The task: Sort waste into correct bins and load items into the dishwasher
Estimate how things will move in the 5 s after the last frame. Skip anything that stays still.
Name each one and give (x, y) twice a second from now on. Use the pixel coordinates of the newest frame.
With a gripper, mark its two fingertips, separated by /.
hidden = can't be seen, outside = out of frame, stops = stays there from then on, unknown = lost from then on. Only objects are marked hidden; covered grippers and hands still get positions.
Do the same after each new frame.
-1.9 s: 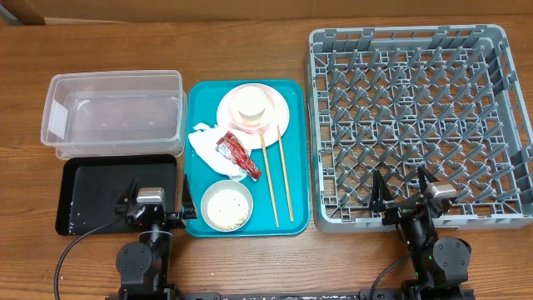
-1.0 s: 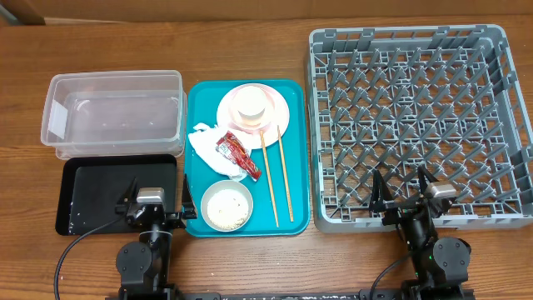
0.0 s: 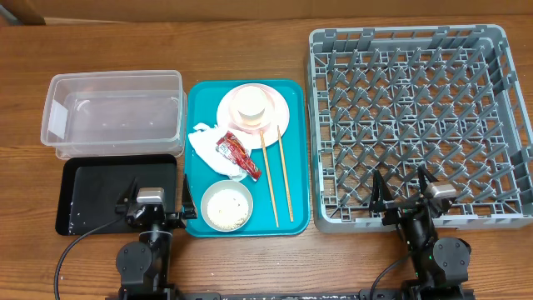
red wrapper: (238, 156) (238, 156) (238, 156) (238, 156) (238, 156) (238, 156) (242, 156) (243, 152) (200, 102) (143, 116) (118, 123)
robot's left gripper: (139, 177)/(185, 176) (139, 176)/(185, 175) (148, 167)/(194, 172) (171, 130)/(210, 123) (203, 147)/(217, 143) (246, 160)/(264, 157) (248, 167)/(259, 164) (253, 166)/(253, 166) (197, 106)/(197, 106) (125, 115)/(125, 114) (120, 131)/(140, 116)

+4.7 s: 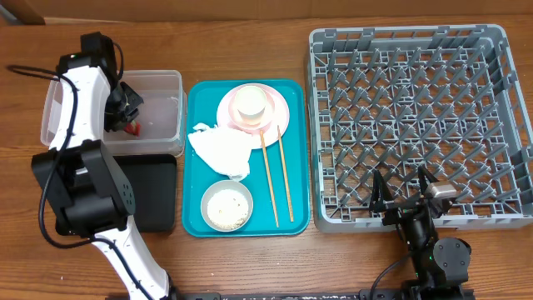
crumpled white napkin: (220, 151) (220, 151) (220, 151) (220, 151) (220, 151) (221, 152) (224, 153) (224, 154) (213, 85) (137, 99) (150, 120)
robot's left gripper: (125, 126)/(131, 121) (125, 125)/(144, 110) (154, 116)/(181, 104) (211, 144)/(239, 141) (211, 153)/(237, 151) (205, 153)/(233, 151) (205, 159)/(233, 157) (218, 162)/(218, 162) (200, 89)/(200, 89) (129, 108)/(129, 108) (129, 131)/(156, 118)

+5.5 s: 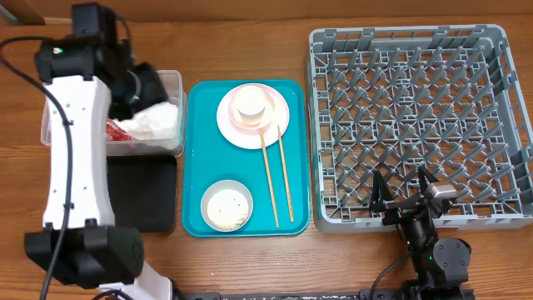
light grey bowl: (227, 205) (227, 205) (227, 205) (227, 205) (227, 205) (210, 192) (190, 176) (168, 163) (141, 165) (130, 167) (112, 165)
white rice: (227, 208) (227, 208) (227, 208) (227, 208) (227, 208) (210, 195) (190, 179) (167, 166) (138, 169) (127, 180) (114, 203)
robot's left gripper: (146, 108)/(168, 97) (242, 163)/(262, 165) (256, 207)/(270, 209) (248, 207)/(258, 208) (248, 211)/(253, 212) (252, 208)/(253, 208) (249, 182)/(249, 182) (190, 151)/(190, 151) (154, 148)/(154, 148) (131, 158)/(131, 158) (113, 162)/(113, 162)

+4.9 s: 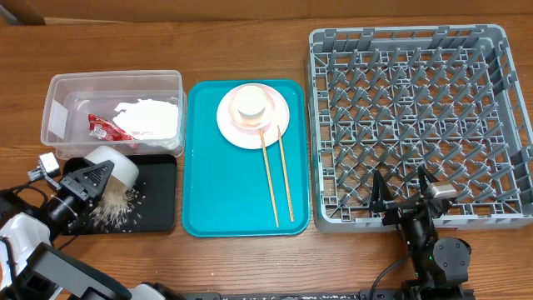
light grey bowl: (112, 167) (112, 157) (112, 156) (114, 157) (145, 155) (193, 179) (217, 191) (222, 192) stops
robot's left gripper: (112, 163)/(112, 163) (109, 156)/(109, 156) (109, 155)/(109, 155) (109, 156)/(109, 156) (145, 149)/(145, 149) (224, 175)/(224, 175) (243, 191)/(243, 191) (235, 193)/(248, 192) (221, 143)/(238, 140) (171, 109)/(202, 92) (159, 112)/(193, 88)
robot's right gripper: (377, 172)/(419, 167) (377, 172)/(419, 167) (377, 172)/(419, 167) (377, 172)/(419, 167) (377, 172)/(419, 167) (377, 172)/(419, 167) (377, 172)/(419, 167) (377, 171)/(419, 166) (380, 172)/(424, 164) (347, 130)/(386, 120) (265, 161)/(281, 158)

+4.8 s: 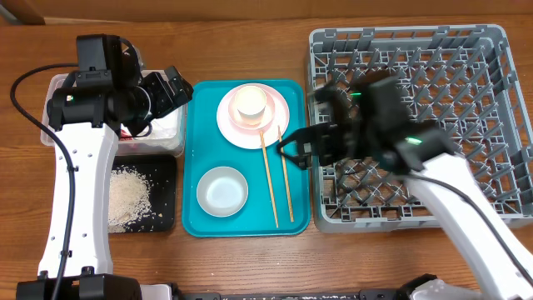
wooden chopstick: (269, 179) (269, 179) (269, 179) (269, 179) (269, 179) (271, 174) (278, 161) (310, 140) (348, 125) (354, 134) (354, 140)
robot's right gripper: (275, 152)/(304, 141) (268, 161)/(276, 159) (258, 160)/(266, 157) (257, 160)/(266, 157) (263, 162)/(273, 159) (268, 164)/(271, 163) (269, 163)/(270, 163) (310, 115)/(310, 115) (358, 102)/(358, 102) (345, 113)/(357, 112) (278, 136)/(288, 133)

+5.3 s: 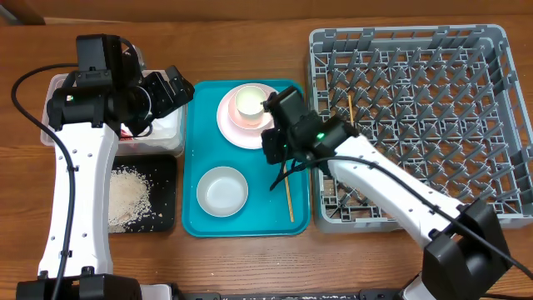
wooden chopstick: (286, 173) (285, 174) (285, 174) (291, 171) (320, 156) (349, 142) (356, 138) (349, 143) (342, 147) stops
robot's right gripper: (267, 144)/(279, 140) (275, 149)/(287, 147) (280, 159)/(287, 157) (280, 146)/(281, 145) (339, 105)/(339, 105) (361, 117)/(362, 117) (355, 125)/(358, 125) (349, 121)/(358, 121) (313, 64)/(325, 63) (237, 89)/(248, 82) (228, 108)/(238, 101)

